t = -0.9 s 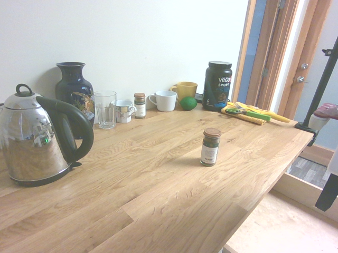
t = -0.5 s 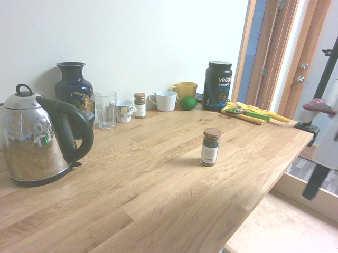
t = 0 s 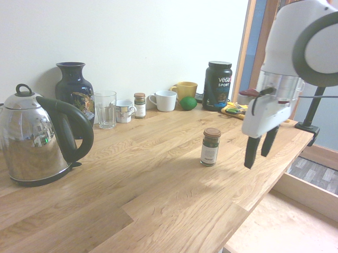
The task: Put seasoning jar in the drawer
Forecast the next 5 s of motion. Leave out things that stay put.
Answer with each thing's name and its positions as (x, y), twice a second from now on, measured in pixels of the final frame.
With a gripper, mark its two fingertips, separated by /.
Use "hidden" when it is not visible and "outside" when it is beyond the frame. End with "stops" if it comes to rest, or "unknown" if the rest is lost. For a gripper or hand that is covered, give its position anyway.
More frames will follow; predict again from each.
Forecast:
seasoning jar with copper lid and white label: (210, 147) (210, 147) (210, 147) (210, 147) (211, 145) (211, 143) (212, 140) (235, 148) (287, 175) (310, 191) (311, 216)
white robot gripper with black fingers: (248, 168)/(264, 156) (221, 158)/(238, 147) (210, 161)/(227, 150) (205, 164)/(221, 153) (205, 163)/(219, 154) (206, 160)/(219, 152) (207, 158)/(218, 151) (228, 168)/(239, 160) (280, 194)/(288, 184) (304, 210)/(310, 199) (306, 234)/(311, 223)

